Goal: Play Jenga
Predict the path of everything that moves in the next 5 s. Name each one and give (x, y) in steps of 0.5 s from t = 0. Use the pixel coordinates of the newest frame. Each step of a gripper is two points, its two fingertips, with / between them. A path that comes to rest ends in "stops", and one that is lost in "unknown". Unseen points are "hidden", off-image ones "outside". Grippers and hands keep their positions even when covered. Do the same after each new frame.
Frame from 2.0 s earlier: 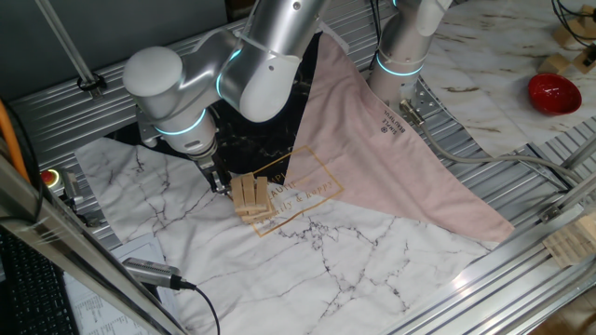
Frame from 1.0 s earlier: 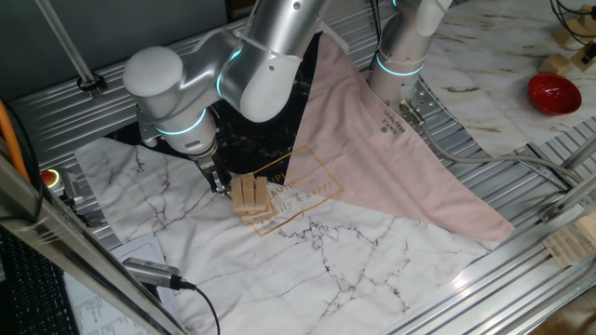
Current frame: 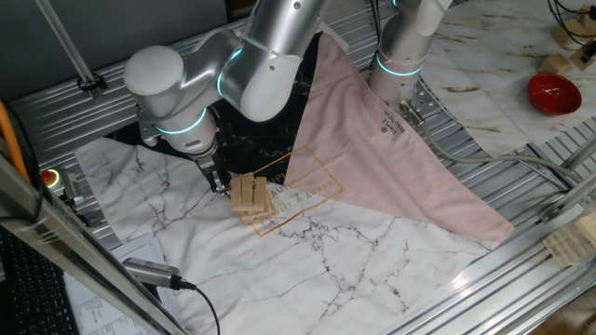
wooden Jenga block: (239, 182) (239, 182) (239, 182) (239, 182) (239, 181) (239, 181) (240, 178) (240, 174) (240, 167) (243, 160) (251, 152)
gripper: (228, 190)/(226, 183) (228, 190)/(226, 183) (228, 190)/(226, 183) (228, 190)/(226, 183) (228, 190)/(226, 182) (228, 190)/(226, 183) (228, 187)/(227, 180) (229, 183)/(228, 177) (229, 179)/(227, 173) (232, 168)/(229, 162) (241, 162)/(237, 156)

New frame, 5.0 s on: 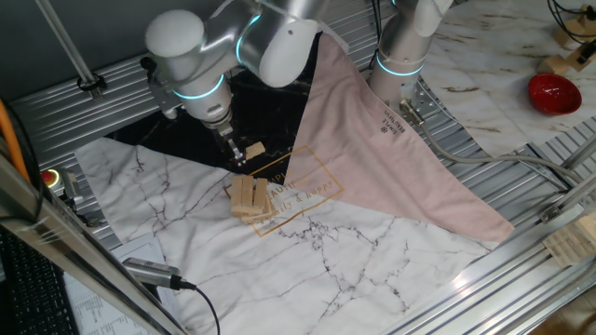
wooden Jenga block: (251, 152) (261, 151) (269, 153) (260, 158) (247, 164) (240, 159) (237, 158) (238, 169) (232, 167) stops
gripper: (241, 162)/(237, 156) (252, 163)/(247, 158) (261, 165)/(256, 160) (252, 174)/(248, 168) (237, 176)/(233, 170) (223, 171)/(220, 165) (226, 164)/(222, 158) stops

